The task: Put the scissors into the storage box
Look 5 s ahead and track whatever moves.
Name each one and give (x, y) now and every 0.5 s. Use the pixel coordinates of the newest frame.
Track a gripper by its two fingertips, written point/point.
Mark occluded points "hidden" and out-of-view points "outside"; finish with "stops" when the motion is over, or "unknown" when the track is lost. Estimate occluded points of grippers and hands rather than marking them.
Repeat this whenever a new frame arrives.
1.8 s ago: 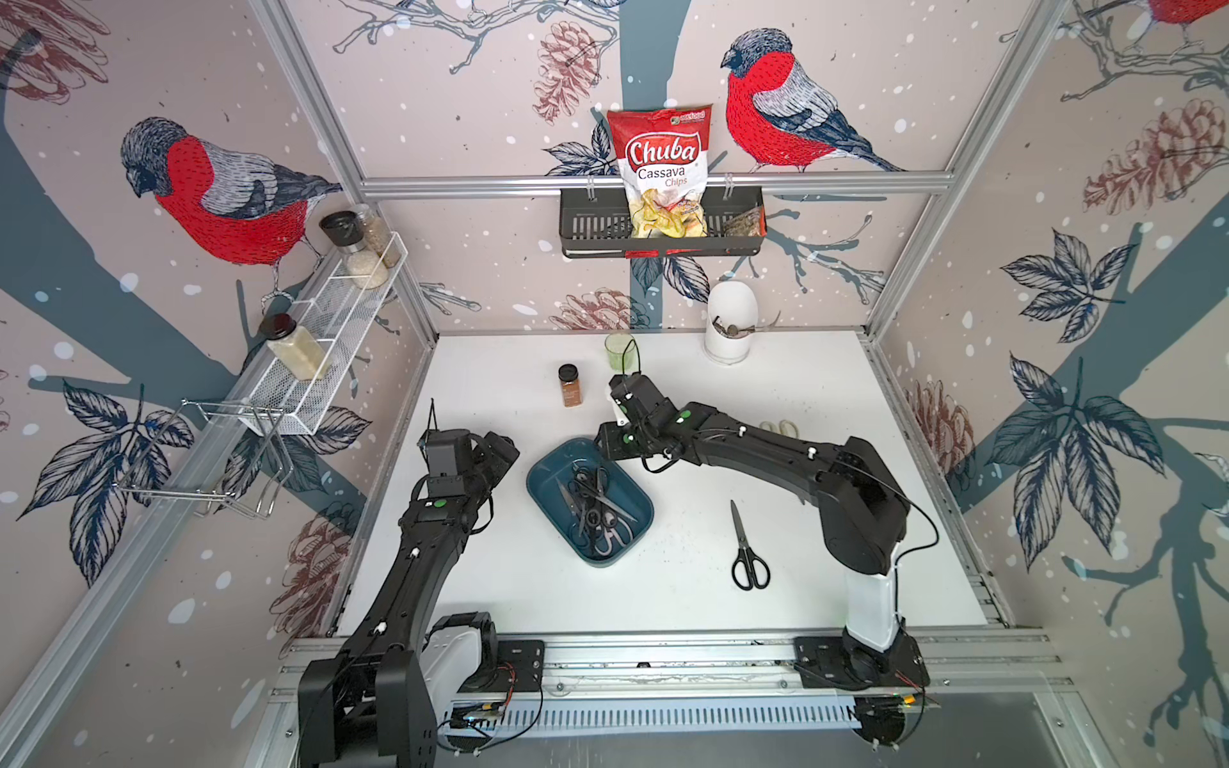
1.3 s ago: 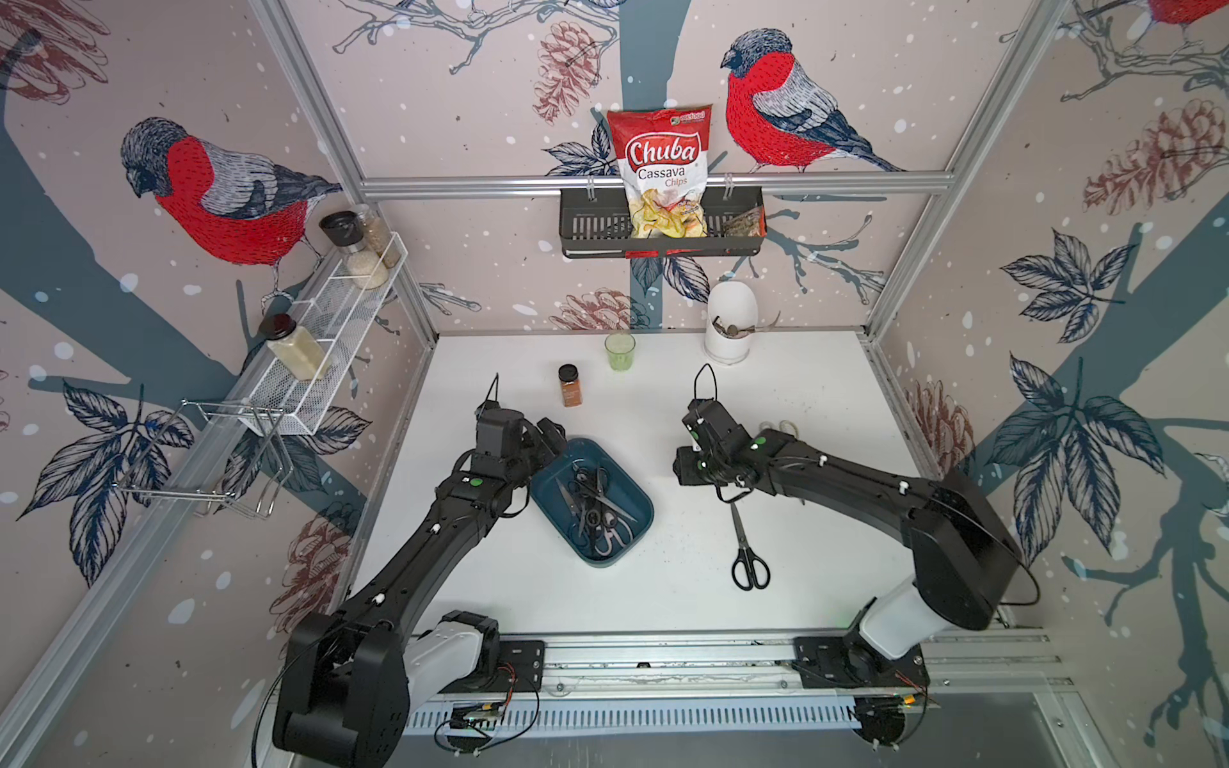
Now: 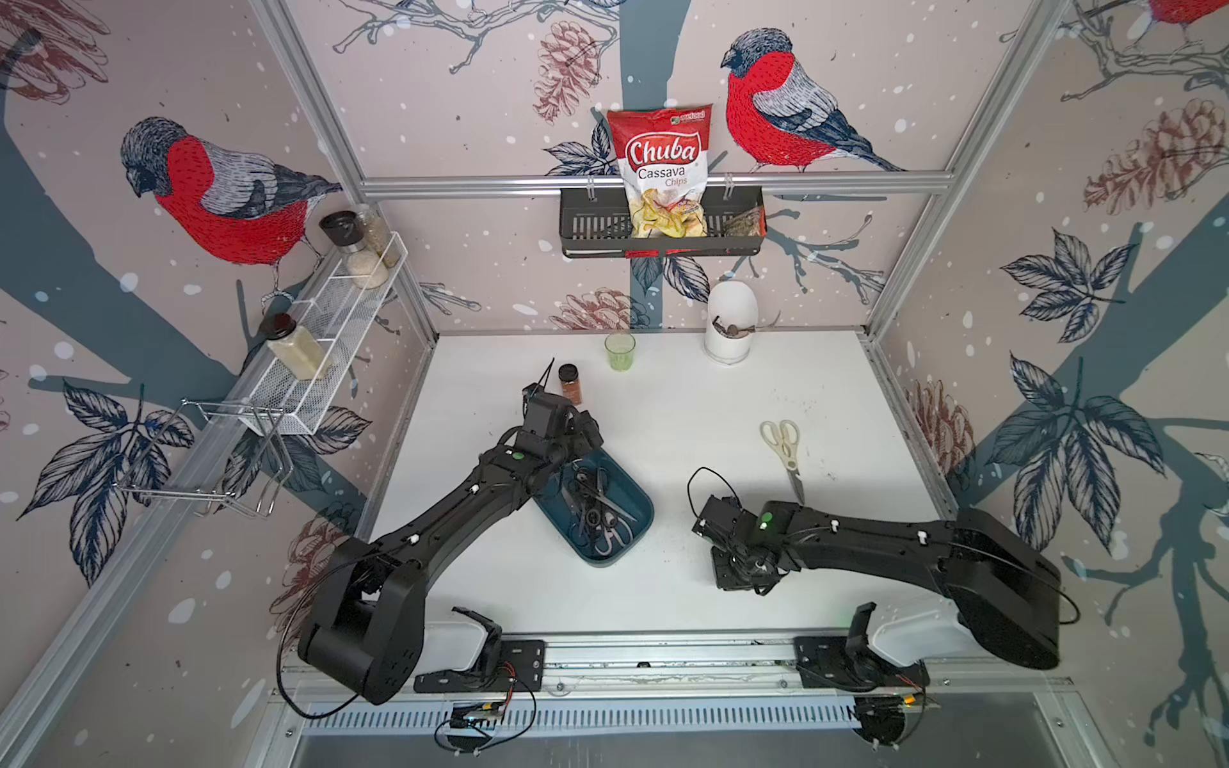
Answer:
black-handled scissors: (747, 551) (747, 551) hidden hidden hidden hidden hidden (614, 511) stops
robot's left gripper: (560, 443)/(596, 424) (559, 443)/(595, 425) (536, 449)/(571, 427) (482, 490)/(509, 455) (480, 493)/(503, 456) (482, 491)/(506, 455) (481, 479)/(506, 444) (518, 443)/(548, 416) (566, 434)/(602, 417) (579, 445)/(616, 429) (576, 448)/(612, 432)
robot's right gripper: (724, 579)/(739, 578) (731, 577)/(734, 577) (703, 488)/(705, 488) (627, 472)/(630, 470) (595, 527)/(598, 525) (603, 532)/(607, 528) (600, 501)/(616, 490) (665, 436)/(683, 436) (762, 433)/(781, 441) (762, 428)/(779, 432) (756, 438)/(770, 439)

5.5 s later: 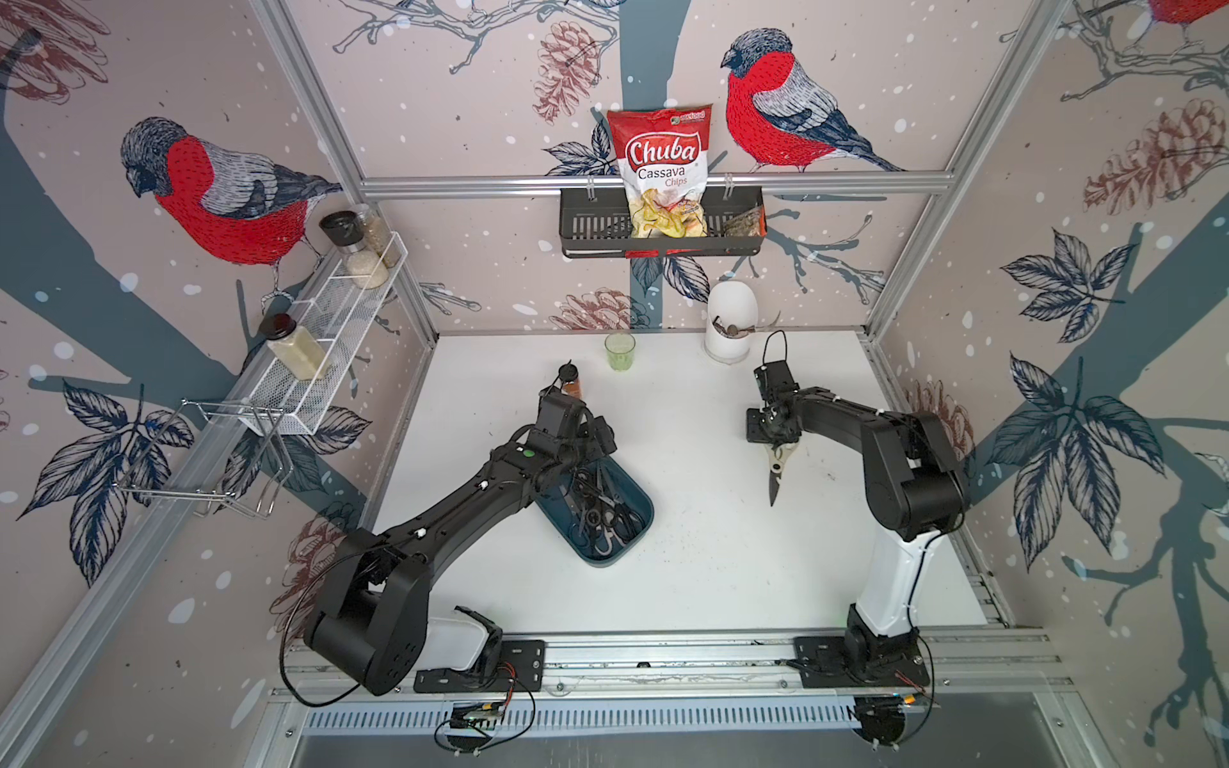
cream-handled scissors: (780, 457) (776, 447) (714, 432) (626, 459) (597, 493) stops
robot's left gripper: (575, 448)/(612, 432) (575, 450)/(611, 433) (557, 435)/(593, 416) (491, 481)/(517, 448) (471, 499)/(492, 461) (470, 500)/(491, 462) (455, 500)/(480, 462) (436, 466)/(470, 438) (453, 451)/(494, 439) (469, 444)/(515, 435) (467, 439)/(513, 429)
robot's right gripper: (760, 435)/(762, 436) (755, 423)/(757, 423) (691, 401)/(693, 401) (597, 421)/(599, 420) (563, 464)/(565, 463) (557, 481)/(561, 478) (587, 437)/(605, 430) (762, 406)/(780, 409) (827, 434)/(846, 438) (821, 426)/(868, 438) (817, 426)/(864, 436)

